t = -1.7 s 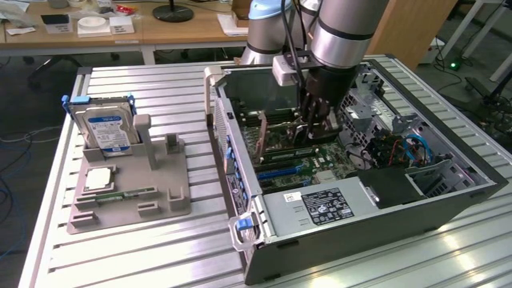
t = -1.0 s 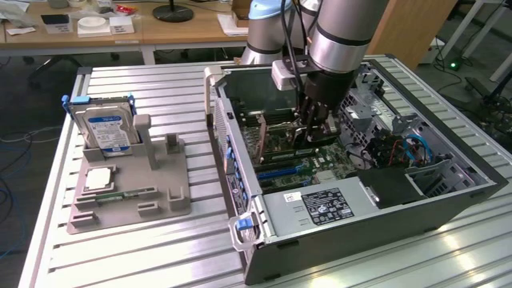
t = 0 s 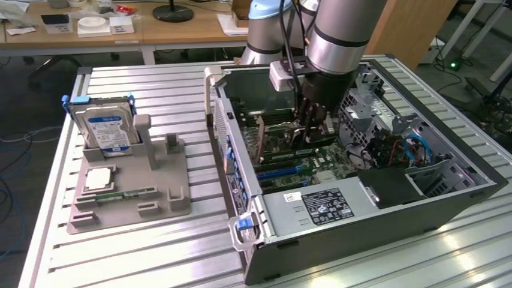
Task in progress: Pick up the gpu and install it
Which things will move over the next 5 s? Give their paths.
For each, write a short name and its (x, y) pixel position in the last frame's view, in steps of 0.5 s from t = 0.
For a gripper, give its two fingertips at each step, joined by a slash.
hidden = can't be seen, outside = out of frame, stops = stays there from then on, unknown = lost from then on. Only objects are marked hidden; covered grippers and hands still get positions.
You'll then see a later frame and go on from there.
graphics card: (294, 141) (294, 141) (293, 142) (293, 143) (293, 144) (293, 144) (293, 144) (292, 144) (290, 147) (289, 149) (288, 152)
gripper: (302, 139)/(305, 146) (301, 139)/(304, 146) (301, 140)/(304, 147) (300, 141)/(304, 148) (300, 141)/(303, 149) (300, 141)/(303, 149) (300, 141)/(303, 149) (298, 142)/(301, 149) (296, 144)/(299, 151) (295, 147)/(298, 154) (294, 150)/(297, 157)

